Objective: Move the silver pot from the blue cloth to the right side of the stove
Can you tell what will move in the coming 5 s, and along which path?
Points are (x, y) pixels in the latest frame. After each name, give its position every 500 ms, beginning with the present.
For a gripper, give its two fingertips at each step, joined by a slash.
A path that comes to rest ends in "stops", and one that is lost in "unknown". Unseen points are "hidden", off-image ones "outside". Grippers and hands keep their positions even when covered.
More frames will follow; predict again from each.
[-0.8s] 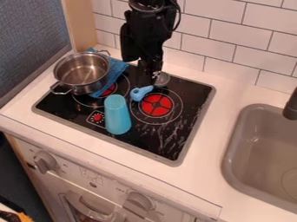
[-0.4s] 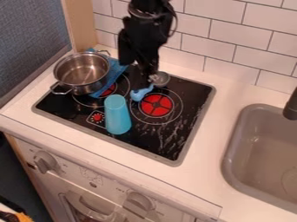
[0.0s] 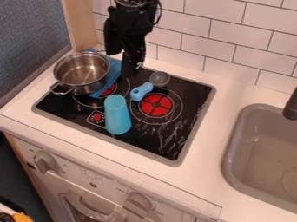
silver pot: (82, 73) (82, 73) (81, 73) (80, 73) (79, 72) (75, 60) (85, 40) (129, 45) (177, 71) (195, 86) (193, 95)
black robot gripper: (123, 76)/(128, 78) (110, 77)/(114, 79) (100, 78)/(104, 81) (95, 81)/(100, 85) (90, 84)/(95, 88) (86, 76)/(90, 80) (99, 59)/(102, 63) (139, 67)/(142, 71) (184, 92)/(185, 98) (198, 101)/(202, 114) (192, 101)/(200, 124)

